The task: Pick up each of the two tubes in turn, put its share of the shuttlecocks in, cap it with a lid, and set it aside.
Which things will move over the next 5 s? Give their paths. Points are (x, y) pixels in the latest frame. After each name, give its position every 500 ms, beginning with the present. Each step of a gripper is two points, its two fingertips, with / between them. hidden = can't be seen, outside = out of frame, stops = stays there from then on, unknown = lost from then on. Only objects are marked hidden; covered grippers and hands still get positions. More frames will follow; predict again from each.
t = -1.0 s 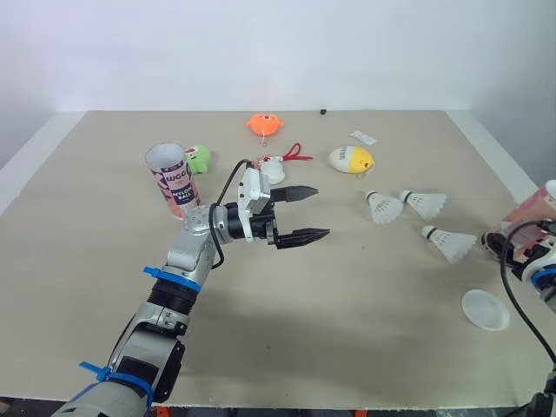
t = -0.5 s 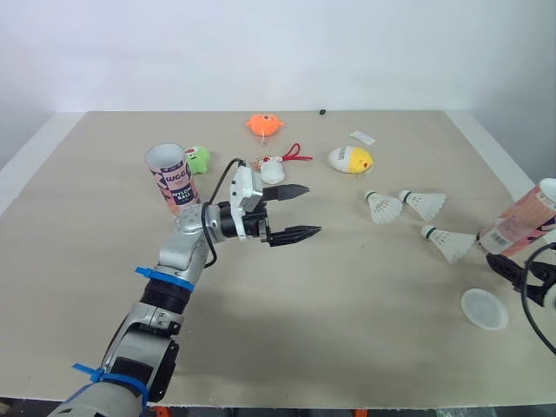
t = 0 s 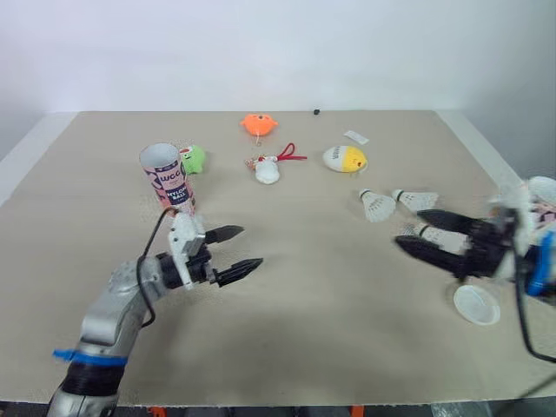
open pink shuttlecock tube: (174, 180) (174, 180) (174, 180) (172, 178) (171, 175) (172, 176) (187, 190) (202, 205) (206, 219) (201, 235) (202, 246)
left gripper: (244, 228)/(264, 259) (165, 235)/(201, 246) (152, 216)/(187, 222) (152, 204)/(187, 208) (156, 192)/(190, 196) (162, 186)/(195, 192) (180, 197)/(205, 216) (197, 208)/(216, 240) (201, 220)/(213, 257) (196, 233)/(202, 270) (196, 242)/(198, 278)
right gripper: (416, 213)/(394, 239) (311, 203)/(295, 231) (312, 209)/(292, 235) (316, 210)/(295, 235) (321, 210)/(298, 235) (326, 210)/(302, 236) (334, 212)/(310, 238) (342, 214)/(318, 241) (350, 221)/(327, 248) (359, 232)/(337, 258) (378, 248)/(354, 270)

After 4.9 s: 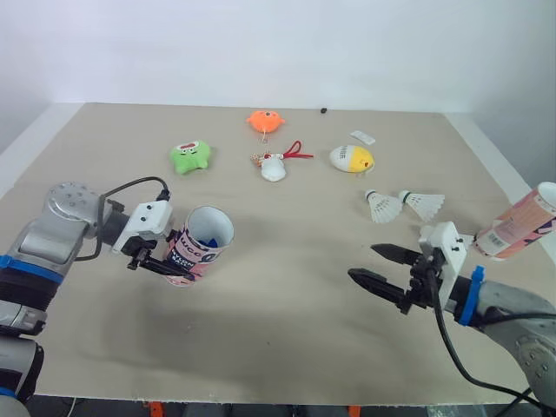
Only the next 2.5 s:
open pink shuttlecock tube: (199, 246) (212, 248) stops
white shuttlecock: (383, 207) (383, 207) (383, 207) (365, 204) (346, 201) (331, 198)
left gripper: (193, 242)/(195, 278) (207, 244)/(209, 280) stops
right gripper: (370, 247)/(347, 271) (407, 251)/(378, 267) (389, 226)/(357, 235) (367, 219)/(346, 227) (346, 212)/(335, 220) (328, 206)/(326, 214)

